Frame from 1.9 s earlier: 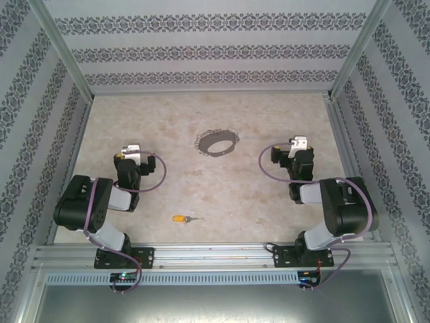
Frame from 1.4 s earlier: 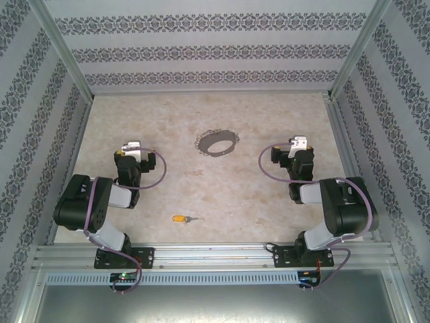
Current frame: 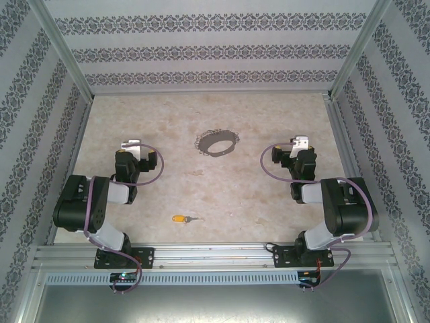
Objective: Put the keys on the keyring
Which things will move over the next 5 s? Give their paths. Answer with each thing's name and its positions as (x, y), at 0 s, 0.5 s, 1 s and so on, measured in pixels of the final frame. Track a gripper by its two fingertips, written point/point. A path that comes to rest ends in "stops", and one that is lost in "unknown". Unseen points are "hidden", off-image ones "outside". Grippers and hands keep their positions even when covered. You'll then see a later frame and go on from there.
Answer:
metal plate with keyrings: (217, 143) (217, 143) (217, 143) (217, 143) (217, 143) (217, 143) (217, 143) (218, 142) (218, 142) (213, 147) (209, 149)
robot's left gripper: (128, 150)/(151, 151) (122, 135)/(145, 135) (139, 132)/(163, 133) (161, 140)/(182, 141) (176, 133)/(196, 133) (180, 132)/(198, 131) (181, 131)/(198, 129) (181, 130)/(199, 128) (182, 129)/(199, 128) (181, 129)/(198, 128) (177, 130)/(194, 130)
robot's right gripper: (279, 146)/(302, 146) (291, 128)/(314, 132) (270, 119)/(284, 123) (252, 127)/(261, 131) (237, 127)/(248, 127) (236, 138)/(241, 138) (236, 140)/(240, 140) (235, 138)/(238, 138) (236, 140)/(236, 140) (228, 154)/(228, 153) (222, 162)/(227, 160)

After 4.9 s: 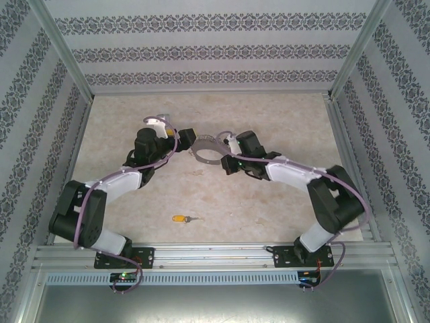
metal plate with keyrings: (209, 149) (210, 149) (210, 149) (211, 149) (211, 149) (213, 150) (211, 153) (205, 158) (203, 160) stops
robot's left gripper: (177, 131)/(194, 130) (173, 131)/(191, 133) (177, 126)/(197, 128) (204, 143)/(223, 146) (211, 148)/(230, 151) (209, 150)/(229, 154) (205, 156)/(225, 160) (199, 165)/(218, 168) (195, 151)/(216, 153) (176, 147)/(198, 146) (172, 150)/(194, 149)
robot's right gripper: (222, 162)/(223, 162) (222, 161)/(244, 152) (236, 154)/(259, 149) (240, 153)/(262, 153) (249, 161)/(271, 163) (252, 159)/(274, 162) (251, 160)/(272, 163) (236, 170)/(256, 171) (219, 171)/(236, 171) (207, 169)/(224, 170) (203, 164)/(218, 165)

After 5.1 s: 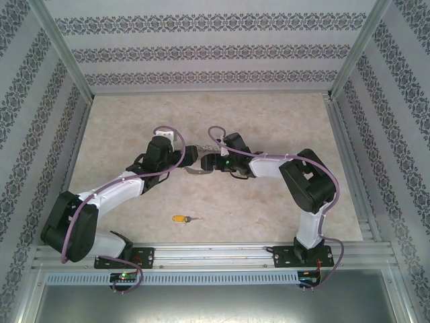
metal plate with keyrings: (201, 159) (200, 159) (200, 159) (200, 159) (201, 159) (202, 159) (203, 159) (204, 158) (206, 157) (210, 159) (209, 166)
robot's left gripper: (172, 150)/(194, 149) (173, 151)/(194, 151) (175, 152)/(195, 151) (175, 152)/(196, 151) (176, 152)/(197, 151) (177, 152)/(198, 151) (178, 153)/(198, 152) (179, 153)/(199, 152) (182, 141)/(200, 142) (192, 135)/(205, 139) (201, 140)/(208, 144)
robot's right gripper: (203, 163)/(218, 164) (208, 166)/(220, 165) (208, 168)/(218, 164) (213, 167)/(221, 163) (214, 166)/(221, 163) (219, 164)/(225, 161) (219, 163)/(223, 162) (220, 163)/(220, 162) (224, 150)/(224, 150) (221, 146)/(222, 146) (220, 149)/(220, 149)

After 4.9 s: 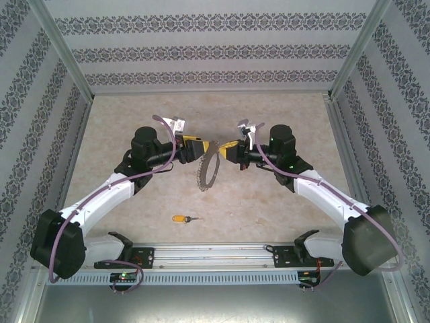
metal plate with keyrings: (209, 166) (211, 167) (212, 169) (214, 172) (215, 168) (203, 163) (194, 168) (195, 174) stops
robot's left gripper: (201, 140)/(208, 144) (204, 144)/(209, 146) (214, 149)/(217, 151) (220, 147)/(220, 148) (220, 145)/(223, 149) (198, 136)/(209, 140) (193, 140)/(205, 143) stops
robot's right gripper: (220, 149)/(220, 149) (220, 153)/(220, 153) (219, 154)/(219, 154) (221, 151)/(221, 151) (222, 149)/(223, 149) (209, 148)/(210, 147) (209, 150)/(209, 150) (217, 171)/(218, 171) (218, 175)/(219, 175) stops

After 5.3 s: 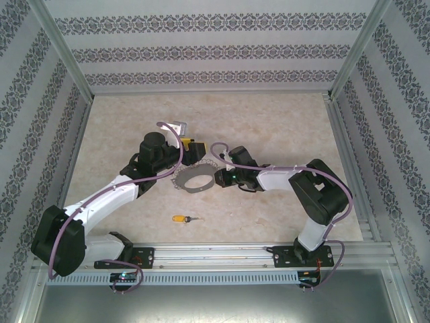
metal plate with keyrings: (195, 176) (193, 176) (197, 174) (209, 166) (221, 159) (217, 159) (216, 161) (216, 163) (215, 166) (217, 164) (219, 160)
robot's left gripper: (194, 141)/(206, 144) (194, 142)/(206, 146) (193, 142)/(206, 146) (193, 141)/(205, 145) (205, 139)/(211, 144) (214, 139)/(216, 143) (218, 138)/(219, 140) (219, 138)/(220, 139) (219, 139)/(219, 139) (213, 141)/(214, 141) (213, 146)/(213, 147)
robot's right gripper: (216, 178)/(219, 178) (214, 179)/(217, 179) (217, 173)/(217, 173) (223, 152)/(223, 152) (225, 141)/(225, 141) (223, 141)/(223, 141) (223, 140)/(223, 140) (222, 139)/(222, 138) (221, 138)/(222, 137) (236, 131)/(242, 128) (226, 146)/(230, 142)

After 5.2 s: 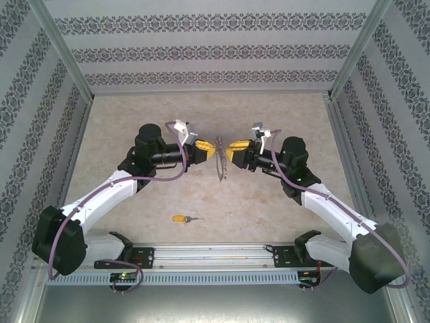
metal plate with keyrings: (220, 159) (222, 162) (226, 172) (222, 177) (222, 165) (223, 157) (226, 150) (222, 141) (216, 138) (214, 140) (215, 142)
robot's left gripper: (215, 150)/(215, 150) (219, 155)/(219, 155) (221, 155)/(221, 156) (221, 152)/(222, 155) (206, 122)/(219, 141) (195, 111)/(213, 126) (203, 118)/(215, 129) (208, 117)/(214, 124) (210, 112)/(213, 117) (213, 115)/(215, 120) (215, 117)/(217, 121)
robot's right gripper: (227, 151)/(230, 146) (224, 159)/(226, 154) (223, 159)/(224, 155) (223, 156)/(223, 155) (226, 151)/(226, 151) (226, 139)/(226, 139) (226, 125)/(226, 125) (223, 121)/(223, 120) (221, 121)/(221, 121) stops

